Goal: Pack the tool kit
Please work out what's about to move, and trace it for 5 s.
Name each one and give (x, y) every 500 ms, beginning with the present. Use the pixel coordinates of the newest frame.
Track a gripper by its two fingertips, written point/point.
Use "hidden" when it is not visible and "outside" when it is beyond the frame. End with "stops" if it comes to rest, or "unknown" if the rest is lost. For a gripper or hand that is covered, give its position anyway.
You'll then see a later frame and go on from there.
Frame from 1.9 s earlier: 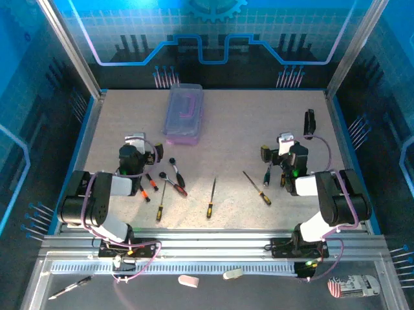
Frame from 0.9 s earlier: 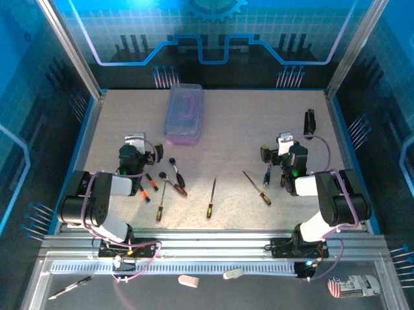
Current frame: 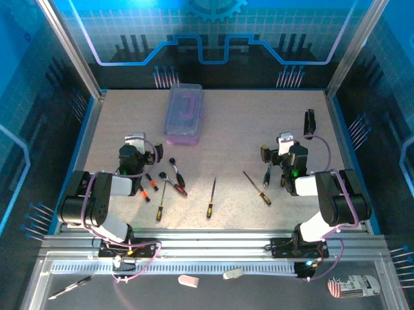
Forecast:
purple toolbox with clear lid: (184, 114) (184, 114) (184, 114) (184, 114) (190, 116) (206, 127) (216, 135) stops
robot's left gripper: (136, 144)/(157, 144) (119, 123)/(142, 118) (118, 120)/(137, 107) (152, 110)/(171, 102) (172, 116)/(188, 114) (199, 125)/(214, 126) (196, 135)/(215, 136) (198, 127)/(218, 127) (198, 134)/(218, 135) (199, 134)/(214, 133) (198, 133)/(213, 133)
robot's right gripper: (265, 146)/(287, 142) (270, 115)/(294, 116) (270, 133)/(289, 139) (261, 139)/(278, 144) (260, 142)/(276, 147) (253, 145)/(268, 149) (249, 135)/(262, 141) (242, 134)/(247, 142) (235, 138)/(240, 146) (232, 137)/(236, 145) (231, 135)/(233, 143)

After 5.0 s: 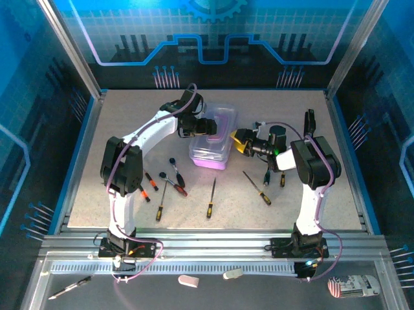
purple toolbox with clear lid: (213, 135) (213, 134) (215, 132) (215, 130) (214, 130) (213, 129) (216, 128) (218, 128) (218, 130) (226, 129) (231, 127)
robot's left gripper: (198, 133)/(213, 133) (196, 133)/(212, 132) (199, 131)/(214, 129) (199, 129)/(213, 128) (197, 127)/(211, 127) (197, 127)/(211, 126) (198, 127)/(212, 126) (201, 125)/(215, 124) (201, 127)/(215, 126) (210, 127)/(223, 123) (212, 129)/(226, 121)
robot's right gripper: (231, 135)/(233, 143) (232, 132)/(232, 140) (238, 127)/(238, 135) (245, 120)/(244, 127) (236, 129)/(237, 137) (232, 128)/(232, 135) (236, 123)/(236, 131) (250, 121)/(249, 129) (260, 121)/(264, 128) (246, 127)/(251, 133) (239, 120)/(245, 125)

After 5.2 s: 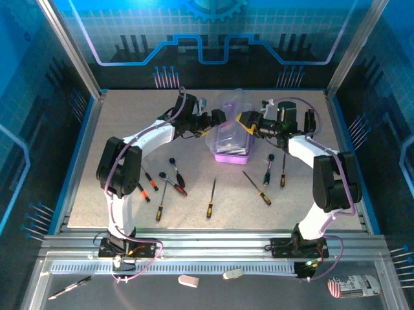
purple toolbox with clear lid: (231, 127) (228, 125) (225, 125) (225, 125) (224, 125) (224, 125) (224, 125) (224, 125) (222, 125) (218, 126) (217, 126)
robot's left gripper: (210, 129)/(225, 120) (195, 133)/(208, 125) (188, 127)/(196, 116) (188, 127)/(196, 116) (185, 126)/(193, 115) (184, 100)/(204, 94) (194, 111)/(218, 115) (195, 119)/(213, 124) (189, 126)/(203, 127) (184, 129)/(194, 122) (181, 131)/(189, 122)
robot's right gripper: (237, 119)/(242, 125) (225, 113)/(232, 118) (212, 108)/(221, 112) (203, 106)/(214, 108) (231, 104)/(244, 104) (258, 133)/(270, 136) (251, 140)/(263, 144) (247, 141)/(254, 144) (246, 143)/(251, 145) (248, 142)/(252, 144) (248, 136)/(253, 138)

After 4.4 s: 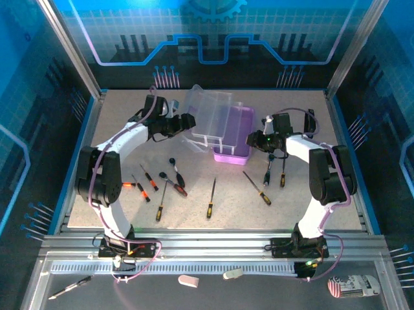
green-handled ratchet wrench: (268, 170) (268, 170) (268, 170) (268, 170) (268, 170) (268, 170) (268, 170) (269, 170) (269, 167) (265, 155) (254, 134)
robot's left gripper: (183, 129)/(195, 124) (182, 131)/(189, 122) (177, 134)/(186, 124) (165, 137)/(175, 125) (156, 132)/(168, 120) (166, 167)/(180, 158) (169, 174)/(181, 164) (166, 169)/(179, 160) (166, 169)/(180, 158) (162, 169)/(177, 157) (162, 169)/(176, 157)
robot's right gripper: (247, 142)/(252, 144) (248, 136)/(253, 138) (249, 137)/(254, 139) (249, 139)/(255, 141) (250, 133)/(259, 136) (268, 146)/(279, 149) (268, 159)/(277, 161) (269, 161)/(273, 162) (270, 159)/(273, 159) (270, 151)/(272, 151) (256, 120)/(258, 120)

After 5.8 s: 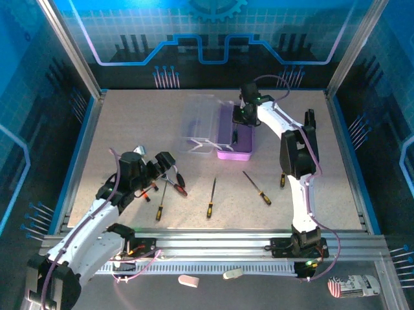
robot's left gripper: (158, 170)/(172, 158) (157, 172)/(171, 159) (158, 173)/(172, 161) (164, 172)/(177, 161) (161, 181)/(173, 172) (170, 166)/(180, 163) (172, 176)/(181, 175) (175, 176)/(182, 174) (176, 176)/(179, 175) (177, 170)/(180, 170) (175, 167)/(177, 166)
robot's right gripper: (236, 121)/(237, 121) (232, 125)/(235, 126) (232, 123)/(237, 125) (237, 120)/(242, 121) (240, 135)/(245, 135) (244, 146)/(248, 147) (247, 150)/(252, 151) stops

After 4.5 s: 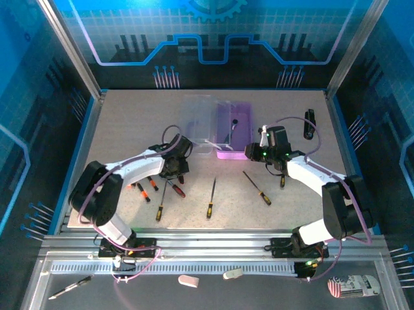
black and red ratchet wrench: (178, 169) (180, 172) (182, 176) (184, 178) (183, 175) (183, 173) (181, 167) (188, 156) (195, 152) (197, 151) (198, 152)
robot's left gripper: (177, 170)/(180, 170) (175, 167)/(177, 166) (172, 169)/(176, 168) (180, 179)/(187, 178) (182, 180)/(186, 179) (183, 174)/(186, 174) (179, 169)/(182, 168) (186, 158)/(189, 158) (194, 152)/(196, 152) (197, 153)/(200, 153) (197, 153)/(200, 154)
robot's right gripper: (247, 150)/(251, 150) (248, 149)/(252, 149) (248, 149)/(252, 150) (248, 149)/(252, 150) (248, 148)/(252, 149) (248, 148)/(252, 149) (244, 146)/(251, 147) (220, 130)/(228, 129) (199, 139)/(206, 140) (198, 139)/(204, 140) (198, 140)/(200, 141)

